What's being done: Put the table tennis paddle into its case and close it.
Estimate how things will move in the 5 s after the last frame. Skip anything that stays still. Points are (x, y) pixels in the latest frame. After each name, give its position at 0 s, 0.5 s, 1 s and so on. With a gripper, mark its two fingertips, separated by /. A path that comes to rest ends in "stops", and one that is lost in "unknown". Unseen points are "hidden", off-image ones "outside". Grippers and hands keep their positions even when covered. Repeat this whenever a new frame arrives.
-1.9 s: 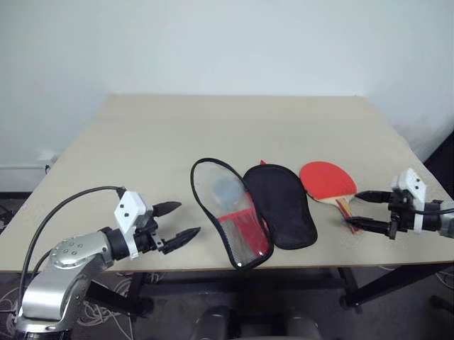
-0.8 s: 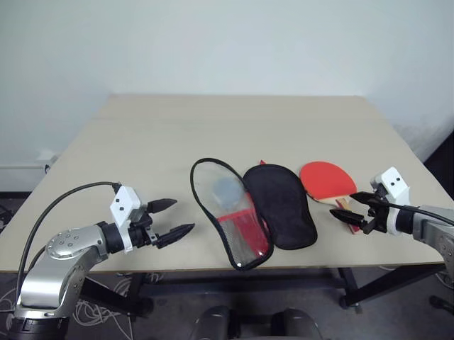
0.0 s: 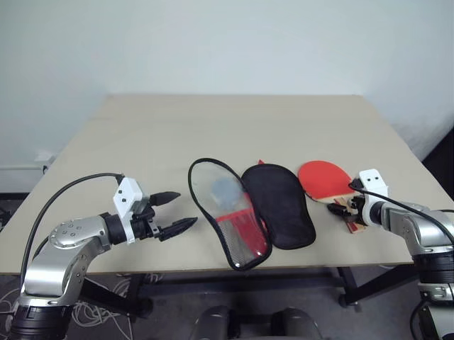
red table tennis paddle: (329, 189) (328, 188) (334, 176) (266, 186) (272, 186) (271, 190) (272, 192) (272, 192) (275, 192) (279, 194) (281, 194)
red and black paddle case: (252, 210) (250, 210) (248, 210) (245, 210) (245, 207) (245, 207) (246, 207) (246, 207) (249, 207) (268, 199) (282, 196)
blue plush zipper charm: (226, 192) (224, 193) (222, 193) (219, 193) (217, 191) (216, 191) (218, 190) (218, 190) (221, 189) (224, 188) (226, 188)
left gripper: (181, 194)/(198, 218) (190, 186)/(205, 217) (189, 186)/(204, 217) (187, 185)/(202, 216) (185, 185)/(201, 215) (186, 184)/(201, 214) (184, 182)/(200, 212) (178, 206)/(188, 221) (202, 217)/(207, 223) (254, 210)/(257, 213) (278, 205)/(282, 207)
right gripper: (349, 199)/(327, 206) (342, 200)/(331, 205) (343, 192)/(336, 195) (285, 203)/(277, 205) (286, 202)/(279, 205) (285, 205)/(277, 208) (302, 190)/(282, 199) (337, 154)/(318, 172) (340, 152)/(323, 174) (340, 167)/(330, 197) (341, 175)/(336, 209)

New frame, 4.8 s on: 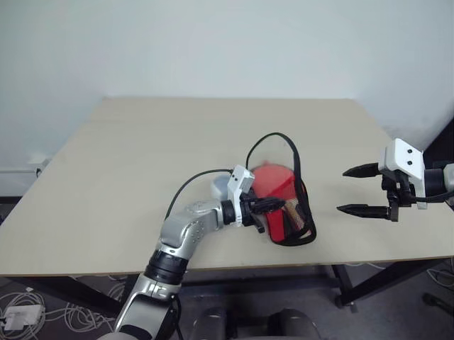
red table tennis paddle: (280, 194) (282, 194) (284, 194) (284, 194) (284, 194) (284, 194) (284, 194) (283, 195) (282, 196) (280, 197) (277, 214)
red and black paddle case: (282, 194) (284, 199) (285, 203) (286, 203) (288, 202) (289, 202) (287, 203) (285, 205) (284, 207) (283, 209) (279, 227)
left gripper: (282, 200)/(286, 203) (272, 211)/(275, 213) (267, 220)/(270, 222) (279, 220)/(282, 223) (288, 213)/(290, 216) (290, 212)/(293, 215) (288, 214)/(291, 217) (284, 217)/(287, 220) (278, 221)/(281, 224) (272, 225)/(275, 228) (266, 246)/(268, 249)
right gripper: (342, 174)/(336, 208) (341, 176)/(335, 209) (339, 178)/(333, 211) (337, 182)/(330, 215) (334, 184)/(327, 216) (333, 183)/(325, 215) (331, 182)/(324, 214) (330, 182)/(322, 214) (328, 182)/(320, 214) (327, 182)/(319, 215) (324, 185)/(316, 218)

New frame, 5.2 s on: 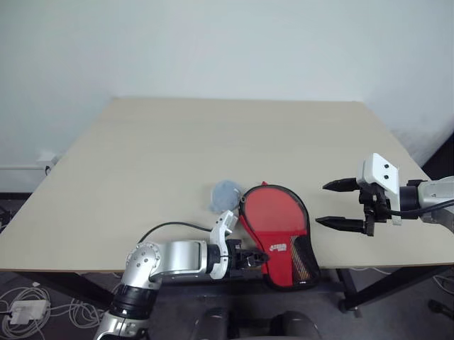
red table tennis paddle: (277, 222) (275, 227) (277, 227) (275, 227) (273, 227) (273, 227) (272, 227) (267, 227) stops
red and black paddle case: (279, 236) (277, 241) (279, 242) (277, 242) (276, 243) (275, 243) (273, 242) (269, 242) stops
blue plush zipper charm: (226, 196) (226, 197) (226, 197) (224, 197) (223, 197) (223, 197) (222, 197) (217, 198) (216, 197) (216, 193) (215, 187)
left gripper: (267, 256)/(270, 259) (261, 262)/(263, 265) (267, 263)/(269, 266) (240, 228)/(248, 240) (213, 193)/(226, 214) (198, 192)/(215, 211) (199, 189)/(217, 201) (202, 187)/(219, 194) (207, 192)/(224, 199) (212, 190)/(224, 196) (214, 186)/(221, 189)
right gripper: (322, 187)/(315, 220) (319, 188)/(313, 221) (318, 187)/(311, 220) (305, 187)/(298, 211) (293, 187)/(286, 202) (271, 198)/(269, 202) (253, 204)/(251, 207) (245, 210)/(243, 212) stops

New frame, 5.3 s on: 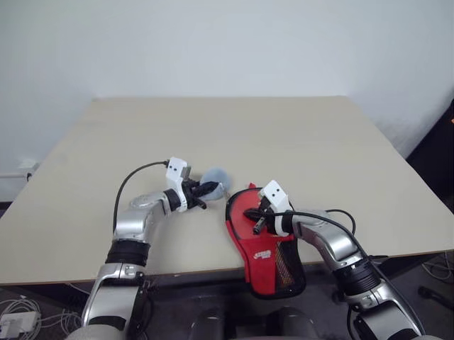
blue plush zipper charm: (215, 183) (222, 178) (233, 171) (249, 169) (262, 173) (267, 178) (261, 171) (256, 164) stops
left gripper: (216, 183)/(219, 184) (222, 177)/(226, 179) (233, 171)/(236, 173) (249, 171)/(253, 173) (260, 178)/(264, 181) (263, 175)/(267, 187) (259, 161)/(262, 188) (241, 154)/(250, 183) (233, 163)/(246, 185) (250, 186)/(257, 197) (264, 204)/(266, 207)
right gripper: (245, 211)/(243, 213) (244, 212)/(242, 214) (244, 213)/(242, 215) (243, 213)/(241, 216) (242, 214)/(240, 216) (240, 215)/(238, 217) (239, 215)/(237, 217) (239, 215)/(237, 217) (244, 201)/(238, 205) (255, 165)/(242, 177) (262, 139)/(245, 155)

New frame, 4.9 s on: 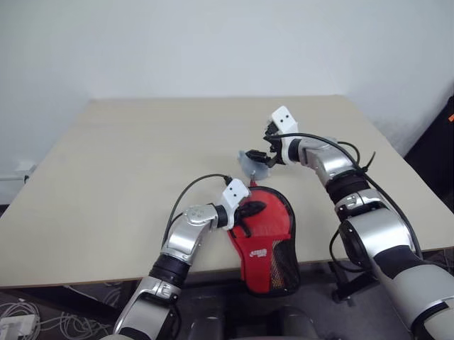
blue plush zipper charm: (254, 165) (249, 164) (246, 165) (244, 166) (253, 161) (256, 160) (265, 160) (275, 164) (299, 178) (305, 183) (311, 188)
right gripper: (264, 137)/(245, 154) (256, 144)/(242, 162) (252, 150)/(241, 165) (249, 158)/(245, 165) (259, 155)/(255, 162) (262, 153)/(260, 160) (272, 153)/(268, 160) (282, 157)/(278, 163) (306, 173)/(302, 178) (316, 167)/(308, 176) (326, 161)/(314, 175)

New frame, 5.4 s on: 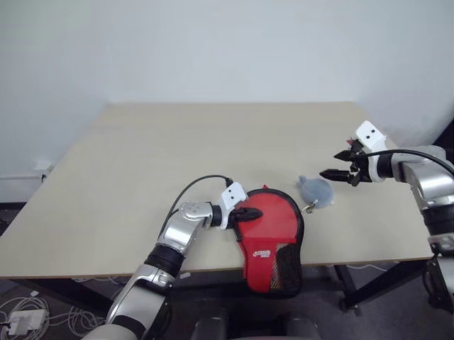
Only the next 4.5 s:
red table tennis paddle: (270, 227) (270, 227) (270, 227) (271, 226) (273, 226) (274, 227) (276, 229) (278, 231) (282, 234) (287, 237)
red and black paddle case: (271, 242) (271, 242) (271, 242) (272, 241) (273, 241) (275, 242) (276, 244) (278, 247) (282, 250) (286, 253)
blue plush zipper charm: (316, 192) (316, 192) (317, 191) (318, 189) (320, 194) (321, 210) (324, 229) (333, 251) (340, 259) (350, 261)
left gripper: (261, 212)/(263, 214) (261, 211)/(263, 213) (261, 211)/(263, 213) (261, 211)/(263, 213) (262, 211)/(264, 213) (264, 211)/(266, 214) (266, 213)/(268, 215) (269, 215)/(271, 217) (272, 215)/(274, 218) (274, 216)/(276, 219)
right gripper: (333, 157)/(319, 174) (320, 170)/(307, 185) (312, 178)/(302, 190) (313, 181)/(307, 188) (316, 188)/(312, 193) (318, 205)/(315, 210) (320, 224)/(317, 229) (328, 247)/(325, 254) (334, 253)/(331, 262) (343, 252)/(340, 266)

